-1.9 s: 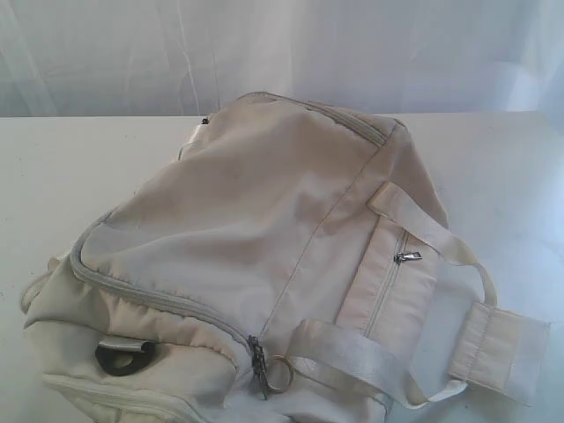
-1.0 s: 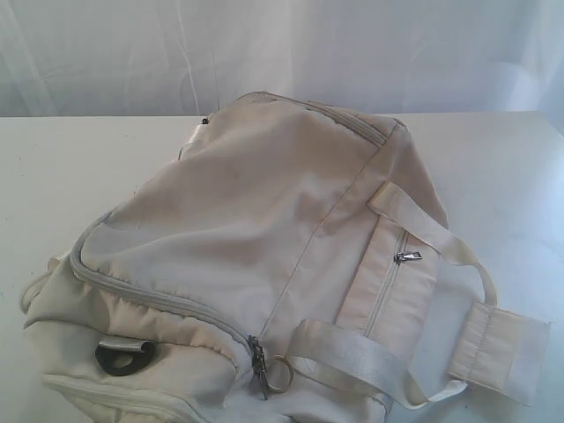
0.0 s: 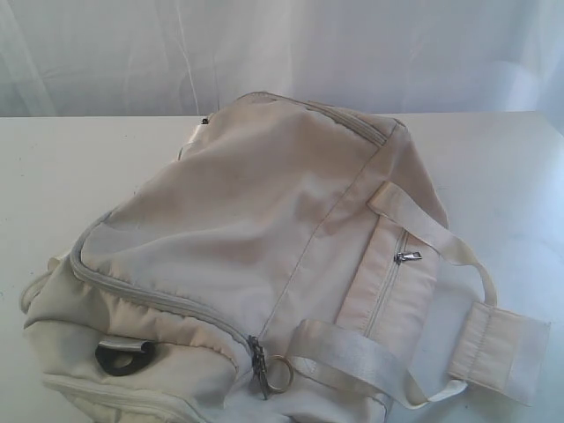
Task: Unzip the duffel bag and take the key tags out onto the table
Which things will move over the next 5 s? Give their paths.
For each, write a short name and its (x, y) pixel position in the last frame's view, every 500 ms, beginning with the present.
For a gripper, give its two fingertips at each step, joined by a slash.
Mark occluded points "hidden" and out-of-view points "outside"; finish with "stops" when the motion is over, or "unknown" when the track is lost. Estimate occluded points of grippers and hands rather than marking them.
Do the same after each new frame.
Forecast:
robot's left gripper: outside outside outside (22, 418)/(25, 421) outside (113, 420)/(156, 403) (130, 374)/(138, 371) (145, 327)/(148, 327) (124, 331)/(144, 384) (162, 336)/outside (206, 344)/outside
robot's right gripper: outside outside outside outside (491, 245)/(491, 245) stops

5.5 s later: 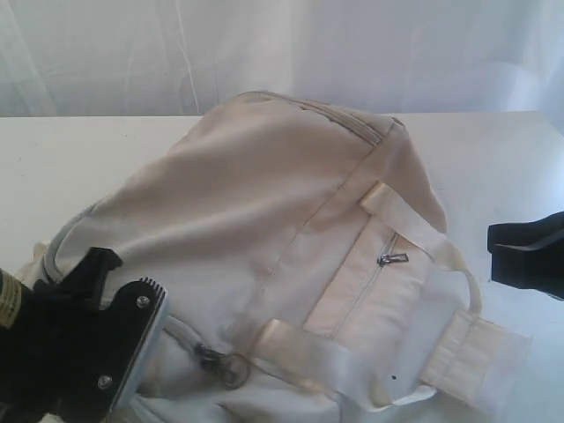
beige duffel bag: (248, 270) (236, 271) (223, 273) (219, 274) (222, 284) (298, 291) (317, 295) stops
robot's left gripper: (124, 384)/(118, 401) (7, 286)/(1, 327) outside/(38, 331) outside/(41, 391) (10, 303)/(65, 378) (10, 298)/(65, 373) (12, 296)/(67, 372) outside/(49, 297) (35, 278)/(92, 301) (71, 272)/(125, 287) (117, 231)/(156, 265)
robot's right gripper: (489, 243)/(489, 243) (489, 243)/(489, 243) (423, 142)/(461, 139) (351, 195)/(397, 188) (398, 201)/(405, 200) (522, 251)/(532, 250) (559, 282)/outside (409, 169)/(462, 169) (176, 320)/(224, 293) (169, 349)/(211, 308) (167, 356)/(209, 315)

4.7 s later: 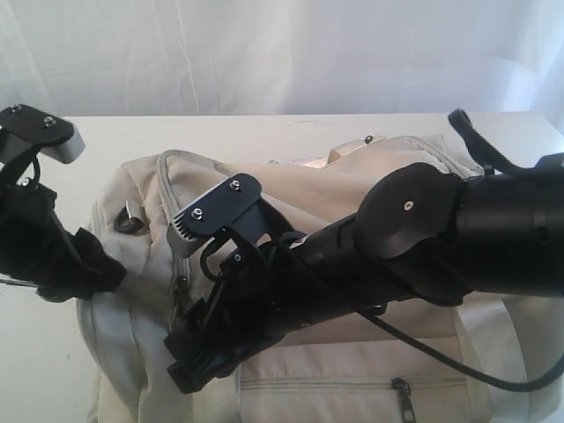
robot's left gripper: (76, 259)/(128, 277) (140, 242)/(168, 286) (139, 257)/(152, 298) (147, 253)/(151, 263) (141, 246)/(145, 256) (144, 245)/(148, 255) stops
robot's right gripper: (168, 351)/(210, 311) (167, 357)/(209, 315) (187, 399)/(223, 349) (188, 369)/(225, 322) (190, 342)/(224, 293) (186, 312)/(216, 254) (191, 343)/(219, 286) (173, 338)/(197, 285) (183, 328)/(185, 323) (182, 319)/(185, 314) (179, 324)/(188, 309)

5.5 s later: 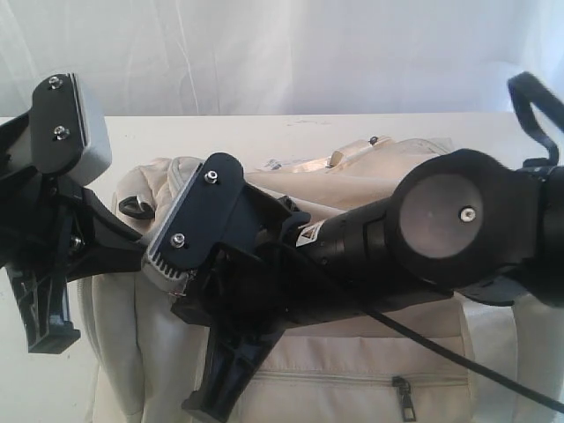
robot's left gripper: (146, 246)/(150, 256) (146, 250)/(150, 260) (146, 252)/(150, 262) (146, 252)/(149, 263) (145, 253)/(149, 263) (145, 253)/(149, 263) (145, 253)/(149, 263) (144, 255)/(148, 265) (144, 258)/(148, 268) stops
robot's right gripper: (178, 312)/(178, 311) (189, 321)/(189, 319) (193, 245)/(194, 244) (188, 209)/(189, 208) (151, 168)/(152, 167) (169, 137)/(170, 136) (199, 136)/(199, 135) (252, 149)/(252, 149) (274, 161)/(275, 160) (300, 147)/(301, 147) (304, 138)/(305, 138)

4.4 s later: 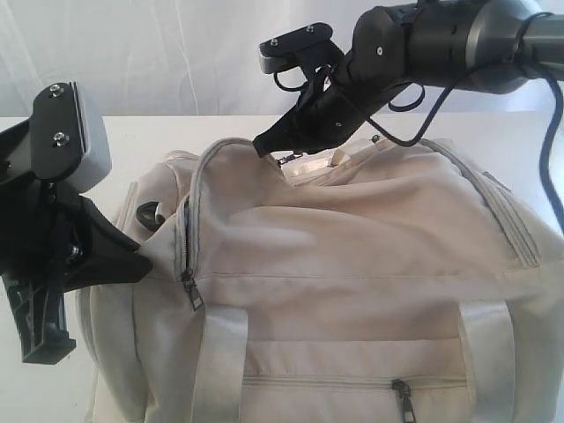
beige duffel bag: (319, 291) (319, 289) (317, 290) (315, 290) (313, 291) (311, 290) (309, 287) (310, 283) (312, 281) stops
robot's left gripper: (144, 258)/(147, 268) (145, 258)/(149, 268) (118, 184)/(166, 219) (183, 165)/(227, 166) (203, 191)/(208, 192) (183, 190)/(187, 192) (163, 188)/(168, 190) (165, 191)/(170, 192) (167, 188)/(172, 189) stops
robot's right gripper: (295, 151)/(295, 150) (307, 139)/(308, 138) (270, 139)/(271, 139) (266, 148)/(267, 148) (266, 155)/(266, 155) (259, 155)/(260, 155) (257, 150)/(258, 150) (292, 122)/(293, 122) (369, 103)/(370, 103) (430, 83)/(431, 83) (460, 88)/(461, 88)

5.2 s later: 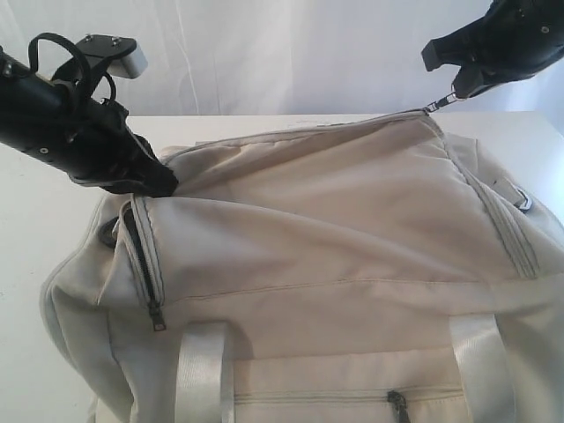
robot's left gripper: (169, 188)/(174, 189) (145, 193)/(183, 206) (163, 144)/(203, 159) (328, 119)/(368, 148) (368, 131)/(407, 161) (383, 153)/(388, 157) (355, 154)/(360, 157) (333, 143)/(338, 145) (332, 148)/(337, 150) stops
robot's right gripper: (462, 91)/(464, 91) (466, 123)/(467, 123) (427, 132)/(428, 132) (424, 137)/(425, 137) (424, 137)/(425, 137) (424, 136)/(425, 136) (433, 129)/(434, 129) (454, 138)/(455, 137) (460, 145)/(461, 145) (470, 150)/(471, 150) (474, 148)/(475, 148)

